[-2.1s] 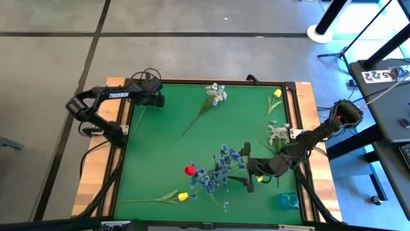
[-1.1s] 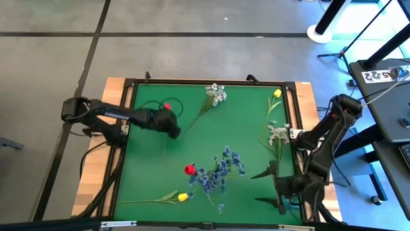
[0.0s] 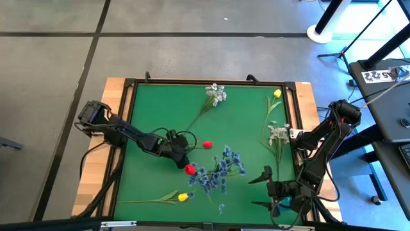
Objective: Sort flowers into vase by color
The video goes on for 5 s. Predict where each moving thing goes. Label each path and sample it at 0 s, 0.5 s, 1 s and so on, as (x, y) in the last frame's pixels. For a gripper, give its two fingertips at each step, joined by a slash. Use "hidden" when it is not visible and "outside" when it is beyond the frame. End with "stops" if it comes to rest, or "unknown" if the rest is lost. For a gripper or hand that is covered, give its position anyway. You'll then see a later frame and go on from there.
red tulip: (184, 147) (192, 142) (199, 137) (207, 142) (212, 141) (213, 141) (220, 149) (250, 189) (246, 184) (243, 180) (243, 176)
robot's left gripper: (188, 144)/(190, 149) (190, 144)/(191, 146) (203, 133)/(203, 134) (211, 142)/(211, 142) (215, 142)/(215, 143) (216, 143)/(216, 144) (202, 151)/(203, 155) (185, 168)/(184, 172) (186, 179)/(186, 182) (189, 178)/(189, 180) (193, 177)/(193, 180)
robot's right gripper: (252, 203)/(249, 184) (253, 204)/(249, 185) (245, 187)/(243, 169) (231, 151)/(234, 139) (219, 144)/(220, 135) (217, 139)/(218, 136) (224, 148)/(224, 147) (252, 190)/(252, 190) (252, 178)/(252, 178) (247, 177)/(246, 177) (246, 177)/(246, 177)

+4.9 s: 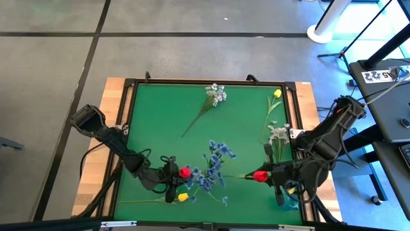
red tulip: (243, 176) (239, 175) (234, 175) (236, 172) (232, 172) (223, 171) (216, 170) (211, 168) stops
red tulip: (191, 173) (191, 176) (192, 179) (191, 176) (191, 173) (190, 169) (188, 165) stops
blue flower bunch: (210, 168) (205, 168) (200, 167) (205, 163) (206, 163) (205, 163) (203, 161) stops
robot's left gripper: (192, 178)/(192, 181) (199, 173)/(200, 175) (201, 170)/(201, 173) (202, 169)/(202, 172) (202, 168)/(202, 171) (202, 169)/(202, 171) (199, 172)/(199, 175) (176, 191)/(175, 195) (166, 209)/(166, 212) (169, 201)/(170, 204) (168, 201)/(168, 204)
robot's right gripper: (246, 177)/(246, 177) (240, 177)/(240, 177) (237, 177)/(237, 177) (241, 171)/(241, 171) (232, 169)/(232, 168) (228, 172)/(228, 172) (215, 171)/(215, 170) (227, 176)/(225, 161) (246, 180)/(242, 161) (246, 178)/(243, 159) (247, 176)/(245, 158)

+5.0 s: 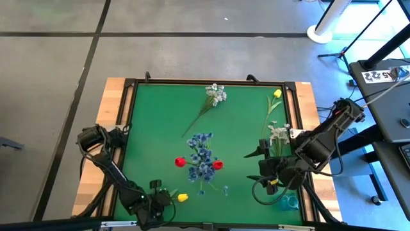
yellow tulip: (159, 200) (175, 210) (190, 220) (206, 221) (215, 215) (220, 212) (263, 205) (290, 187) (296, 186) (301, 193) (302, 192)
robot's left gripper: (168, 201)/(168, 204) (176, 199)/(176, 199) (193, 219)/(193, 219) (210, 221)/(210, 221) (217, 215)/(217, 215) (218, 214)/(218, 214) (198, 225)/outside (187, 227)/outside (187, 208)/(187, 214) (171, 194)/(172, 199) (181, 178)/(182, 182)
robot's right gripper: (247, 176)/(245, 158) (247, 177)/(245, 159) (250, 201)/(247, 183) (228, 230)/(226, 211) (209, 225)/(208, 203) (208, 219)/(208, 209) (239, 219)/(239, 218) (282, 188)/(282, 187) (285, 190)/(285, 189) (299, 197)/(299, 196) (292, 191)/(292, 189)

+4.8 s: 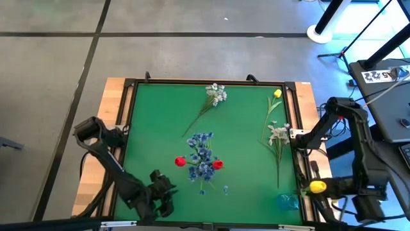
red tulip: (187, 164) (188, 156) (189, 149) (190, 146) stops
yellow tulip: (305, 192) (298, 191) (292, 191) (289, 190) stops
robot's left gripper: (176, 187)/(177, 191) (186, 157)/(189, 162) (177, 154)/(179, 160) (158, 143)/(162, 147) (176, 121)/(179, 124) (189, 112)/(194, 116) (192, 117)/(195, 121) (188, 116)/(188, 116) (185, 115)/(186, 115) (195, 119)/(199, 123) (192, 120)/(192, 120)
robot's right gripper: (295, 193)/(294, 193) (291, 189)/(290, 179) (299, 201)/(296, 184) (303, 201)/(299, 184) (298, 181)/(295, 163) (271, 157)/(274, 140) (263, 148)/(269, 130) (264, 152)/(268, 134) (262, 154)/(266, 136) (266, 160)/(269, 142) (272, 164)/(273, 145)

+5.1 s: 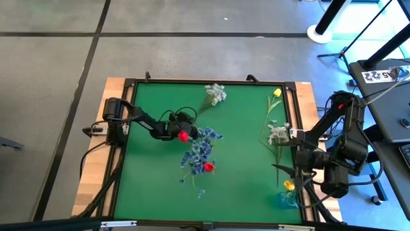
white flower bunch: (207, 103) (192, 83) (163, 72) (212, 149) (261, 226) (269, 221) (290, 207) (314, 196) (315, 206) (328, 200) (320, 193)
robot's left gripper: (191, 120)/(192, 121) (180, 101)/(180, 101) (152, 103)/(152, 103) (185, 167)/(185, 167) (217, 216)/(217, 216) (225, 211)/(225, 211) (216, 210)/(216, 216) (194, 215)/(195, 223) (201, 206)/(203, 213) (202, 205)/(204, 213) (204, 203)/(206, 210)
robot's right gripper: (272, 165)/(274, 146) (273, 163)/(274, 144) (271, 155)/(276, 136) (263, 180)/(267, 159) (238, 224)/(235, 199) (228, 222)/(226, 206) (242, 212)/(242, 211) (289, 200)/(289, 200) (296, 219)/(296, 218) (302, 205)/(302, 205) (298, 203)/(298, 203)

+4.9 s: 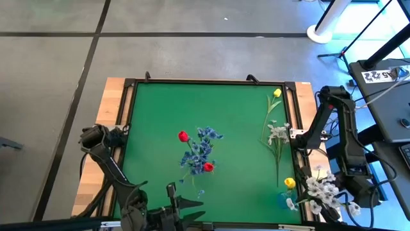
white flower bunch: (318, 194) (324, 189) (310, 198) (292, 196) (289, 196) (288, 196) stops
white flower bunch: (278, 146) (278, 146) (278, 146) (278, 146) (278, 146) (278, 146) (278, 146) (278, 146) (278, 146) (271, 147) (255, 139)
robot's left gripper: (203, 205)/(205, 212) (208, 196)/(210, 203) (201, 201)/(203, 208) (200, 194)/(202, 201) (201, 193)/(203, 201) (201, 194)/(202, 201) (204, 192)/(206, 199) (204, 198)/(205, 205) (195, 206)/(196, 214) (197, 204)/(198, 211) (197, 203)/(198, 211)
robot's right gripper: (296, 202)/(296, 202) (301, 198)/(301, 198) (291, 203)/(291, 202) (294, 207)/(289, 198) (309, 204)/(306, 198) (296, 156)/(296, 153) (280, 107)/(281, 107) (275, 110)/(277, 109) (269, 137)/(278, 133) (267, 144)/(274, 140) (246, 137)/(247, 136)

